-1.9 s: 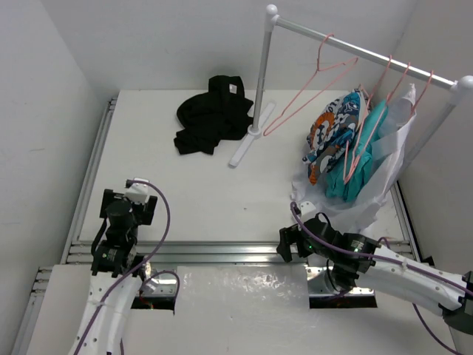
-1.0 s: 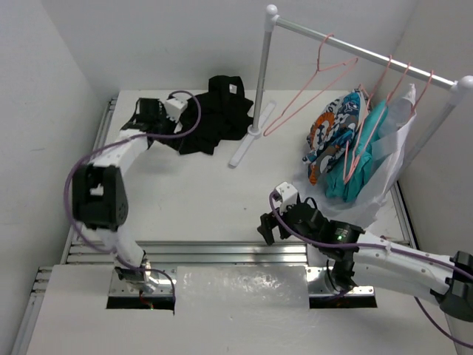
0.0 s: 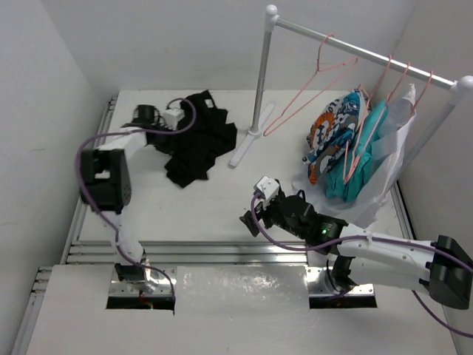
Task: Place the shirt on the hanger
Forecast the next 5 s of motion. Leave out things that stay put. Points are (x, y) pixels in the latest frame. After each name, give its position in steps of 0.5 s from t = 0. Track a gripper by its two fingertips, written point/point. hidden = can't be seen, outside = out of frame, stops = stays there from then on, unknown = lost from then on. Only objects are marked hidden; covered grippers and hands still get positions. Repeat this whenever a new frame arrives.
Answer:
black shirt: (197, 141) (168, 178) (167, 180) (166, 175) (165, 152) (182, 154) (186, 165) (190, 175) (193, 181) (196, 177) (196, 178)
robot's left gripper: (178, 151)/(178, 151) (160, 158)/(172, 182) (144, 140)/(161, 153) (156, 136)/(156, 136) (134, 41)/(134, 41) (152, 88)/(152, 88) (170, 137)/(170, 137) (172, 145)/(172, 145) (148, 118)/(170, 137) (154, 127)/(174, 144) (190, 150)/(204, 164)
robot's right gripper: (240, 217)/(258, 196) (211, 208)/(227, 184) (217, 212)/(233, 188) (222, 216)/(238, 192) (222, 205)/(240, 182) (223, 198)/(237, 175) (189, 175)/(201, 152) (174, 163)/(178, 152) (177, 141)/(177, 141) (202, 127)/(202, 127) (203, 138)/(203, 138)

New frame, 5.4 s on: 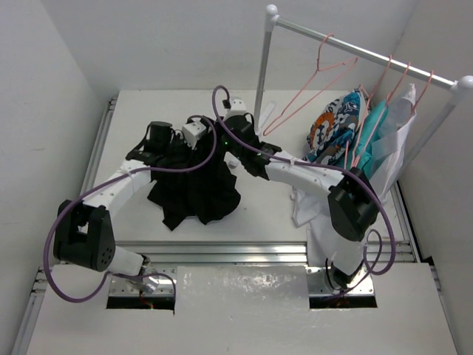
black shirt: (196, 178) (181, 140) (168, 129) (167, 169) (167, 171) (171, 180) (177, 185) (176, 184) (174, 179) (168, 121) (179, 145)
robot's left gripper: (198, 160)/(202, 164) (161, 99)/(161, 99) (147, 84)/(147, 84) (160, 139)/(160, 139) (162, 145)/(162, 145) (160, 141)/(167, 153) (169, 170)/(177, 185) (177, 172)/(188, 188) (185, 172)/(185, 172) (132, 61)/(132, 61) (136, 100)/(136, 100)
robot's right gripper: (207, 135)/(207, 135) (204, 117)/(204, 117) (191, 140)/(206, 119) (210, 194)/(216, 178) (183, 195)/(192, 175) (204, 165)/(204, 165) (212, 145)/(212, 145) (198, 127)/(198, 127) (203, 130)/(203, 130) (218, 81)/(218, 81) (217, 115)/(217, 115)

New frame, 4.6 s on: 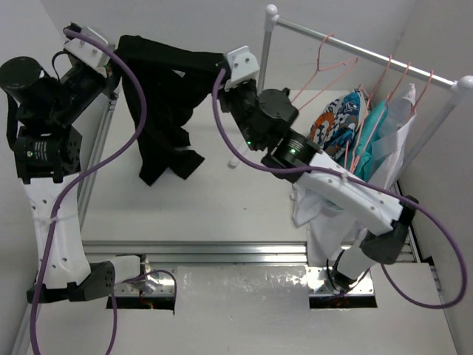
black shirt: (166, 101) (184, 162) (186, 173) (186, 173) (186, 173) (186, 173) (186, 173) (185, 173) (184, 170) stops
pink wire hanger: (313, 87) (313, 87) (313, 87) (313, 87) (318, 83) (318, 71) (298, 79) (239, 115) (194, 138) (190, 127) (202, 105)
robot's left gripper: (125, 53)/(125, 53) (144, 126)/(144, 126) (153, 154)/(153, 154) (154, 152)/(154, 152) (154, 152)/(154, 152) (154, 152)/(154, 152) (154, 152)/(154, 152) (154, 151)/(154, 151) (153, 141)/(153, 141) (151, 142)/(151, 142) (156, 147)/(156, 147)
robot's right gripper: (222, 69)/(222, 69) (215, 146)/(227, 136) (246, 134)/(261, 124) (294, 90)/(311, 95) (294, 87)/(298, 88) (293, 84)/(293, 84) (271, 96)/(271, 96) (218, 132)/(218, 132) (169, 161)/(169, 161) (167, 133)/(167, 133) (173, 111)/(173, 111)

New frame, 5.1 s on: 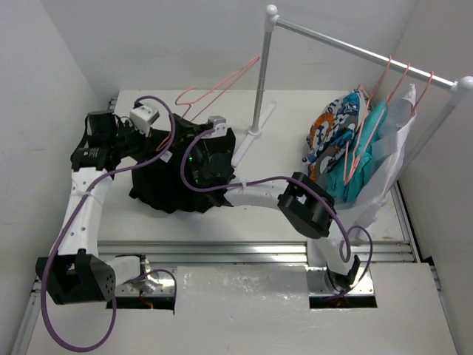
pink wire hanger: (204, 102) (202, 114) (207, 124) (206, 141) (206, 148) (206, 149) (205, 150) (203, 151) (205, 148) (200, 130) (203, 151)
robot's left gripper: (156, 147)/(156, 147) (159, 145)/(159, 145) (173, 153)/(173, 153) (167, 159)/(182, 175) (148, 142)/(170, 161) (146, 184)/(163, 203) (158, 179)/(167, 191) (167, 172)/(174, 181) (177, 179)/(177, 179) (173, 164)/(173, 165) (176, 179)/(176, 180)
robot's right gripper: (173, 113)/(173, 113) (172, 120)/(172, 120) (177, 127)/(177, 127) (180, 148)/(180, 148) (182, 155)/(182, 155) (184, 158)/(184, 158) (180, 158)/(180, 158) (175, 160)/(175, 160) (177, 159)/(178, 159) (186, 185)/(203, 176) (220, 170)/(232, 145)

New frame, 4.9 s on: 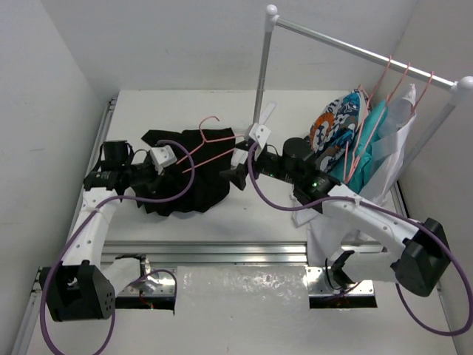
pink wire hanger: (203, 150) (203, 155) (205, 162) (203, 165) (194, 175) (192, 179) (194, 196) (194, 203) (193, 203) (194, 195) (191, 177)
robot's left gripper: (176, 177)/(176, 177) (175, 184)/(175, 184) (175, 186)/(175, 187) (176, 191)/(176, 192) (182, 182)/(182, 185) (187, 186)/(187, 187) (183, 201)/(183, 201) (181, 208)/(181, 208) (180, 207)/(180, 207) (181, 199)/(181, 199) (176, 186)/(176, 186)
robot's right gripper: (221, 170)/(235, 146) (219, 159)/(223, 149) (228, 171)/(230, 152) (216, 160)/(218, 149) (199, 176)/(199, 176) (196, 177)/(196, 177) (216, 217)/(215, 183) (200, 160)/(206, 142) (193, 184)/(199, 172) (192, 202)/(195, 196) (228, 162)/(228, 162)

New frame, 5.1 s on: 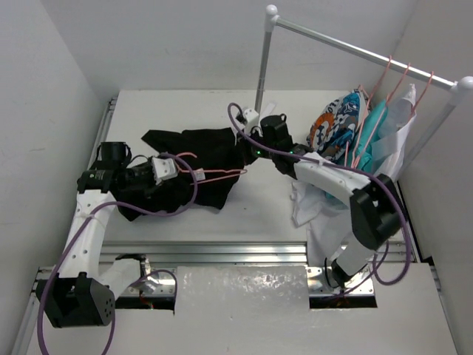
pink wire hanger: (190, 175) (185, 153) (184, 152) (186, 164) (187, 176) (186, 171) (185, 156) (187, 155) (189, 162) (197, 177) (201, 181)
robot's left gripper: (175, 182)/(175, 182) (160, 153)/(160, 153) (158, 150)/(158, 150) (163, 162)/(163, 162) (166, 174)/(166, 174) (160, 172)/(160, 172) (154, 156)/(155, 156) (155, 156)/(155, 156) (174, 165)/(174, 165) (185, 180)/(185, 180) (189, 183)/(189, 183)
robot's right gripper: (230, 154)/(230, 154) (236, 147)/(236, 147) (236, 140)/(236, 140) (231, 172)/(232, 171) (230, 189)/(236, 186) (241, 174)/(241, 174) (244, 166)/(244, 166) (238, 159)/(238, 159) (203, 187)/(212, 172) (220, 177)/(223, 167) (202, 183)/(204, 172)

